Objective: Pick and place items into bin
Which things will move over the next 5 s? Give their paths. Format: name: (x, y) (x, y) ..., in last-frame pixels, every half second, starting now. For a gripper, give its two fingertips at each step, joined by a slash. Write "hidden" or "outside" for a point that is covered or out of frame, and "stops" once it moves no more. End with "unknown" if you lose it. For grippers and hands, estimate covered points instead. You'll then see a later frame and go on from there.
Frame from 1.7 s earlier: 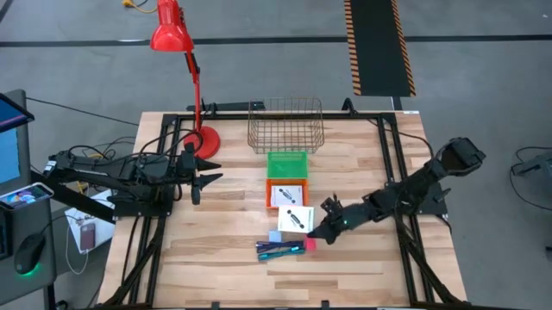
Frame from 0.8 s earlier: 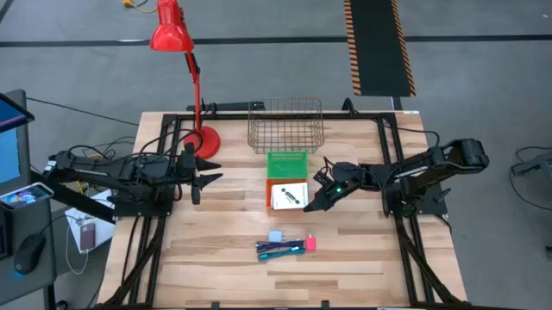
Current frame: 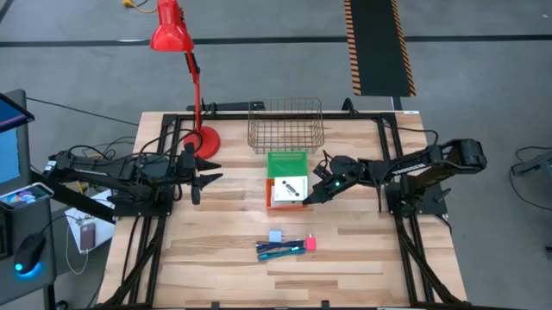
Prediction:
robot's right gripper: (303, 203)/(304, 203) (305, 205)/(306, 204) (305, 205)/(306, 204) (304, 202)/(305, 202) (303, 196)/(304, 196) (300, 195)/(301, 194) (302, 203)/(303, 202) (306, 218)/(307, 216) (300, 224)/(299, 221) (310, 240)/(309, 236) (322, 249)/(321, 245)

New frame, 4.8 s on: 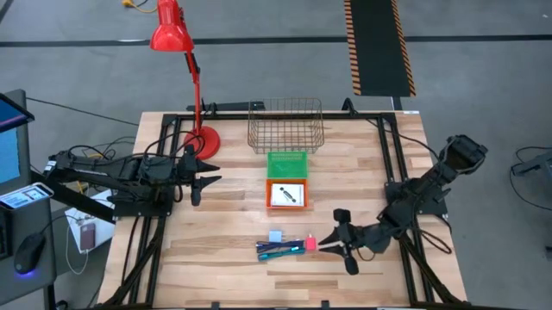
pink charger plug: (310, 244) (310, 244) (310, 244) (310, 243) (310, 243) (310, 241) (309, 239) (308, 236) (305, 229) (298, 199) (296, 172)
robot's right gripper: (319, 249)/(319, 244) (322, 248)/(321, 240) (313, 250)/(313, 235) (312, 247)/(312, 233) (313, 248)/(312, 234) (312, 246)/(312, 232) (311, 241)/(311, 232) (311, 242)/(311, 233) (309, 237)/(309, 227) (301, 203)/(302, 193) (299, 174)/(300, 166)

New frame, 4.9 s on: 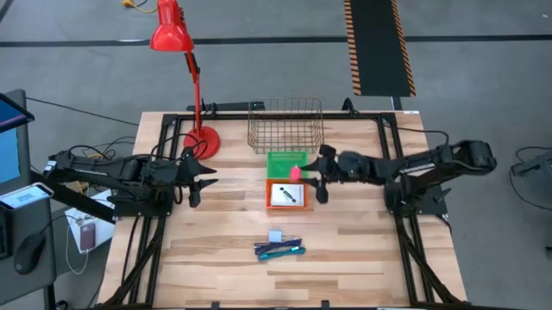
robot's left gripper: (218, 172)/(219, 179) (218, 172)/(219, 179) (218, 172)/(219, 179) (218, 172)/(219, 179) (218, 172)/(219, 179) (218, 172)/(219, 179) (218, 171)/(219, 179) (238, 191)/(238, 199) (262, 220)/(261, 232) (276, 231)/(275, 243) (278, 232)/(277, 244)
robot's right gripper: (298, 179)/(299, 170) (301, 168)/(302, 160) (301, 168)/(303, 157) (304, 178)/(305, 169) (333, 228)/(333, 219) (335, 235)/(337, 225) (325, 230)/(328, 221) (327, 229)/(330, 220) (327, 229)/(330, 220) (329, 232)/(332, 223) (332, 237)/(334, 227)

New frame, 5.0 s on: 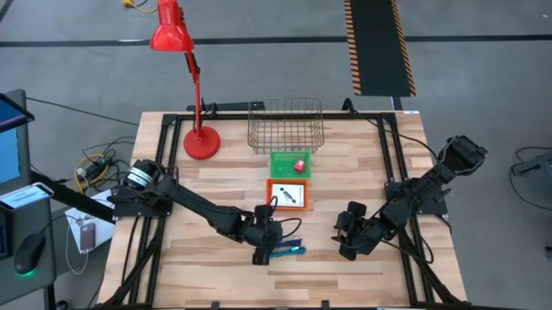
robot's left gripper: (278, 232)/(277, 244) (278, 230)/(277, 244) (275, 226)/(274, 241) (275, 228)/(274, 243) (279, 231)/(278, 241) (279, 217)/(278, 228) (286, 169)/(285, 180) (276, 123)/(277, 134) (280, 106)/(282, 116) (279, 104)/(281, 118) (276, 122)/(279, 138)

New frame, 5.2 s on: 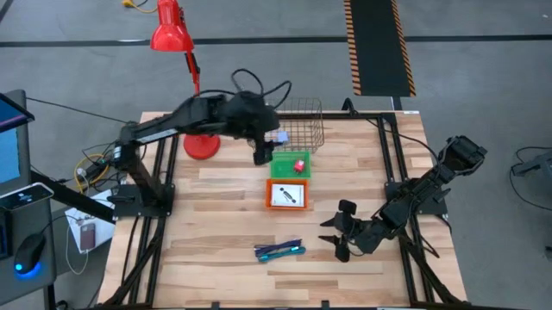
robot's left gripper: (279, 126)/(282, 144) (269, 156)/(273, 173) (265, 196)/(266, 213) (260, 204)/(262, 221) (259, 204)/(261, 221) (259, 201)/(261, 218) (264, 188)/(267, 206) (270, 137)/(277, 154) (274, 114)/(279, 132) (282, 92)/(287, 108) (289, 97)/(291, 111)
robot's right gripper: (320, 236)/(321, 225) (317, 237)/(318, 226) (307, 241)/(308, 230) (304, 238)/(305, 227) (301, 238)/(302, 226) (306, 187)/(309, 176) (322, 162)/(327, 151) (322, 165)/(327, 154) (326, 159)/(332, 149) (328, 154)/(334, 145) (329, 155)/(335, 146)

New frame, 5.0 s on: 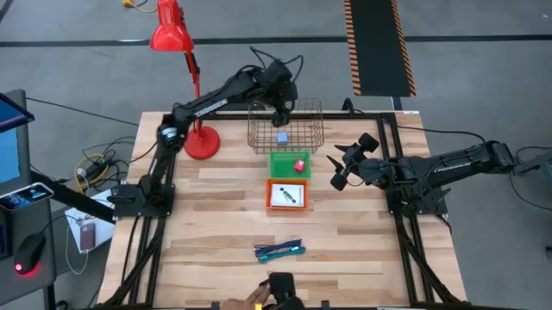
robot's left gripper: (289, 97)/(291, 111) (286, 113)/(285, 126) (285, 117)/(284, 130) (267, 114)/(270, 128) (266, 138)/(267, 152) (251, 154)/(252, 169) (232, 164)/(231, 178) (221, 169)/(220, 182) (219, 169)/(218, 182) (218, 165)/(219, 179) (218, 165)/(219, 177)
robot's right gripper: (329, 155)/(335, 146) (329, 155)/(335, 146) (329, 155)/(335, 146) (329, 155)/(335, 146) (329, 155)/(335, 145) (333, 147)/(341, 139) (344, 141)/(352, 133) (359, 155)/(363, 145) (354, 164)/(357, 155) (348, 170)/(351, 161) (347, 170)/(351, 162)

